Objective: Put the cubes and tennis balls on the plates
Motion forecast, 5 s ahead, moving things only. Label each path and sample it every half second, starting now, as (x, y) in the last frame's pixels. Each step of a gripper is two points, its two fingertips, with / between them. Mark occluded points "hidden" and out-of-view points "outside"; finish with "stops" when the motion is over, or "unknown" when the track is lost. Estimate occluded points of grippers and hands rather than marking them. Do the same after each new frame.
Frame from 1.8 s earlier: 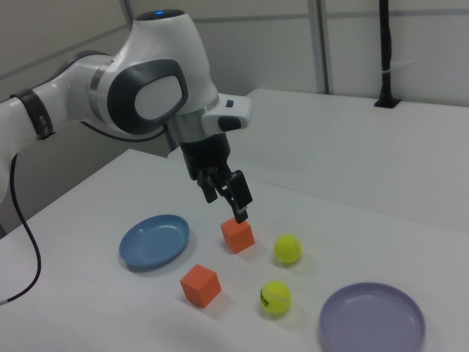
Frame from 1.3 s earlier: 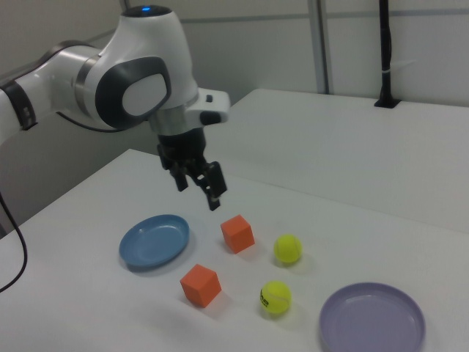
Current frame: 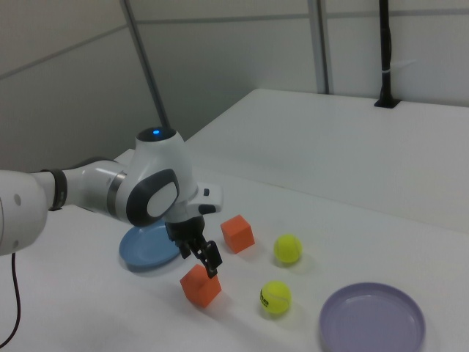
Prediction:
orange cube: (201, 285) (201, 285) (201, 285) (193, 263) (186, 240) (176, 237) (167, 239) (158, 241) stops
gripper: (214, 276)/(189, 258) (210, 284)/(186, 267) (211, 294)/(187, 277) (209, 297)/(191, 285) (198, 255)/(181, 246) (164, 226)/(146, 219) (166, 246)/(149, 241) (167, 234)/(145, 224) (202, 214)/(185, 197) (234, 220)/(220, 199) (237, 234)/(224, 213)

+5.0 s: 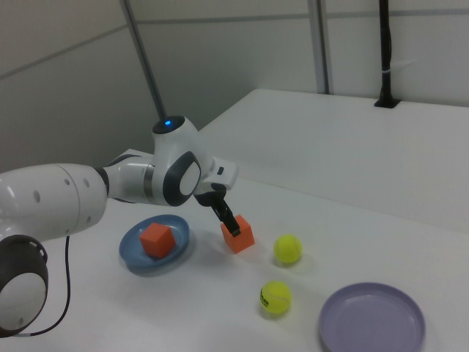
orange cube: (237, 234) (237, 234) (238, 233) (210, 211) (183, 198) (170, 209) (158, 220) (153, 225) stops
gripper: (237, 234)/(224, 213) (241, 242)/(227, 221) (243, 243)/(230, 226) (233, 213)/(220, 202) (176, 206)/(163, 196) (159, 224)/(146, 215) (158, 226)/(145, 217) (159, 226)/(141, 213) (174, 197)/(156, 178) (245, 223)/(224, 200) (264, 269)/(241, 245)

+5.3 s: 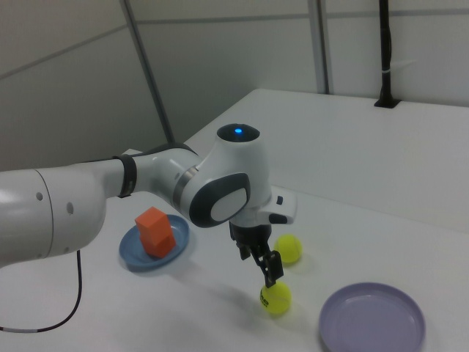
yellow tennis ball with logo: (276, 297) (276, 297) (277, 298) (278, 299) (294, 301) (320, 303) (347, 305) (352, 304) stops
gripper: (272, 285)/(249, 260) (278, 300)/(255, 275) (290, 310)/(267, 284) (290, 314)/(271, 293) (298, 301)/(280, 283) (352, 307)/(332, 285) (366, 320)/(346, 299) (370, 314)/(343, 288) (324, 253)/(297, 229) (294, 242)/(270, 221) (295, 249)/(271, 228)

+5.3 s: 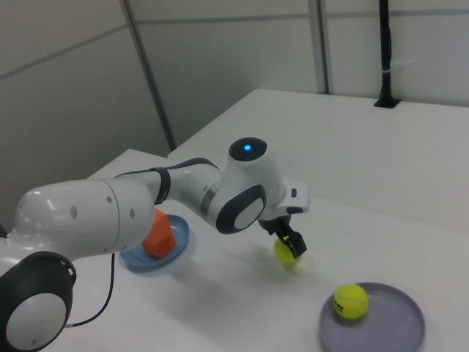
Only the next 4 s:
plain yellow tennis ball: (288, 249) (301, 235) (313, 221) (332, 235) (355, 269) (378, 303) (389, 310) (395, 310) (401, 309)
gripper: (298, 256)/(275, 235) (297, 259)/(280, 243) (305, 241)/(288, 225) (375, 252)/(357, 229) (394, 312)/(376, 286) (395, 318)/(374, 288) (384, 296)/(359, 261) (285, 222)/(258, 194) (240, 194)/(215, 173)

